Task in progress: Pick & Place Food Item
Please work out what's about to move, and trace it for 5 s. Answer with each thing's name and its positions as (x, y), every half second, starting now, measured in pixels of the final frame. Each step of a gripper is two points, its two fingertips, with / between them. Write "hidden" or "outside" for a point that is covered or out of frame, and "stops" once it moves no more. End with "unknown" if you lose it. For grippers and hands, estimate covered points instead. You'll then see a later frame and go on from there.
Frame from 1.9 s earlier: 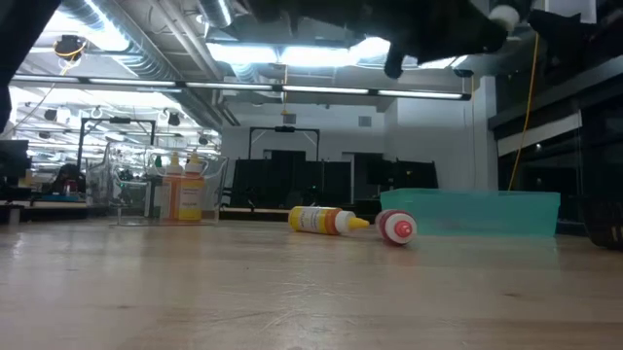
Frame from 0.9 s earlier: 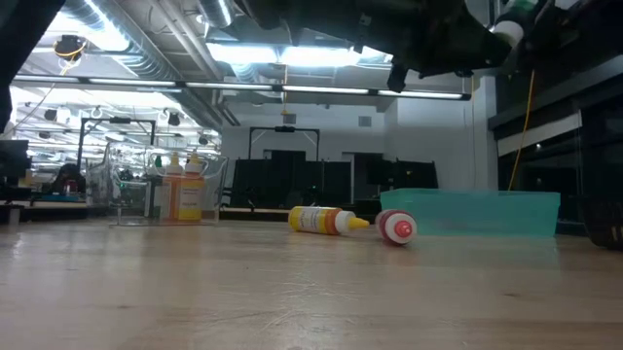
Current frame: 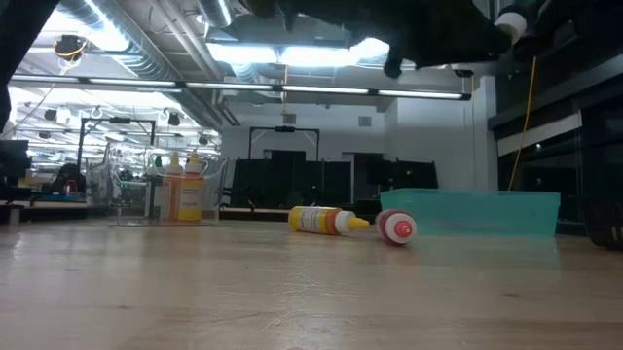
robot's left gripper: (503, 51)/(512, 44) outside outside outside outside outside outside outside outside outside outside

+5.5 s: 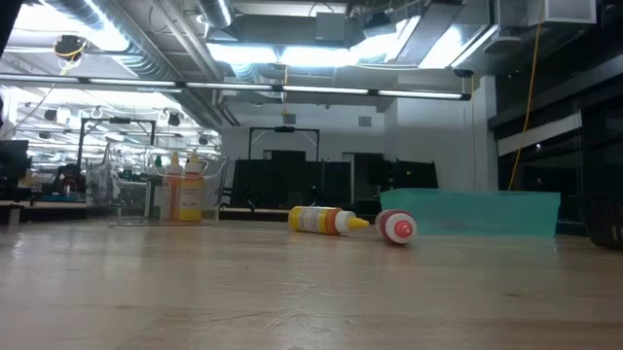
dark green squeeze bottle: hidden hidden hidden hidden hidden hidden hidden (380, 80) (289, 87) (176, 95) (166, 108)
robot's left gripper: outside outside outside outside outside outside outside (377, 35)/(379, 35) (225, 69)/(225, 68) (169, 64)/(170, 63) (169, 72)/(171, 71)

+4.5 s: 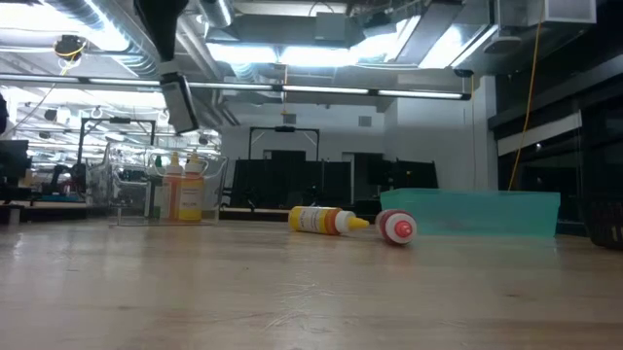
dark green squeeze bottle: (176, 95) (166, 108) (141, 131) (126, 146) (125, 153) (125, 162) (126, 172) (124, 181) (118, 189) stops
robot's left gripper: (169, 64)/(170, 63) (169, 72)/(171, 71) (129, 107)/(130, 106) (128, 116)/(129, 117) (136, 128)/(138, 128) (124, 134)/(126, 134) (128, 147)/(130, 147) (115, 164)/(116, 164) (125, 165)/(126, 165) (122, 165)/(126, 165) (124, 151)/(129, 152)

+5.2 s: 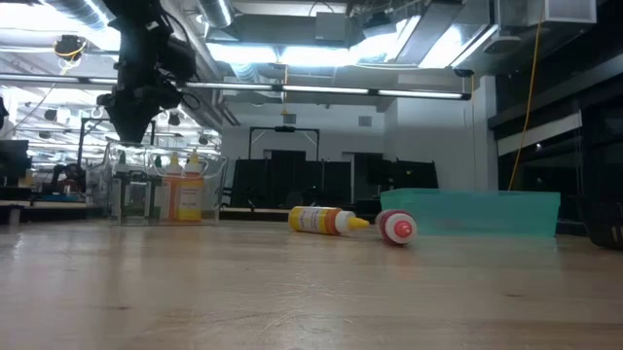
yellow squeeze bottle: (325, 221) (325, 221) (325, 221) (325, 221) (325, 221) (324, 221) (320, 220) (318, 220) (316, 220) (315, 220) (307, 220)
robot's left gripper: (126, 148)/(135, 148) (155, 122)/(166, 122) (248, 42)/(255, 28) (354, 71)/(361, 60) (377, 161)/(374, 170) (370, 192)/(359, 203) (365, 223)/(352, 236) (359, 219)/(350, 230) (350, 222)/(343, 230) (350, 223)/(343, 230) (347, 227)/(344, 229)

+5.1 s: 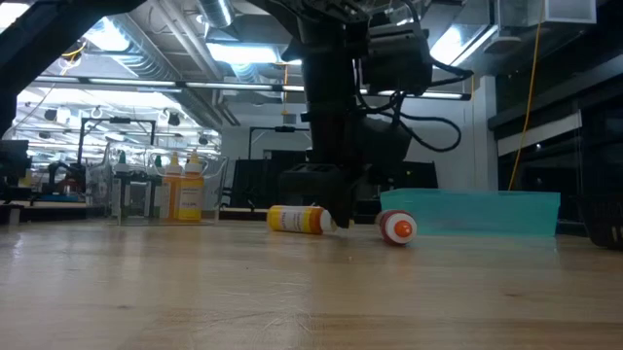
yellow squeeze bottle: (306, 220) (354, 160) (287, 102) (220, 44) (165, 85) (150, 129) (120, 208) stops
robot's left gripper: (346, 225)/(344, 227) (389, 137)/(390, 138) outside outside (177, 40)/(178, 40) (155, 93)/(156, 93) (140, 98)/(140, 98) (130, 110)/(136, 111) (169, 73)/(181, 69) (262, 73)/(271, 68) (195, 108)/(191, 116)

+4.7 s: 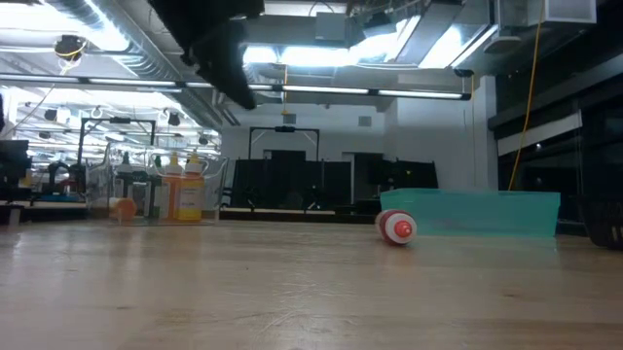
red squeeze bottle: (395, 227) (395, 227) (395, 227) (395, 227) (395, 227) (395, 227) (394, 226) (393, 222) (404, 180) (416, 35) (326, 7)
robot's left gripper: (251, 106)/(256, 109) (145, 109)/(134, 117) (130, 136)/(115, 140) (327, 95)/(332, 76) (381, 167)/(367, 186) (411, 202)/(382, 219) (410, 212)/(377, 227) (413, 237)/(387, 251) (442, 186)/(435, 198) outside outside

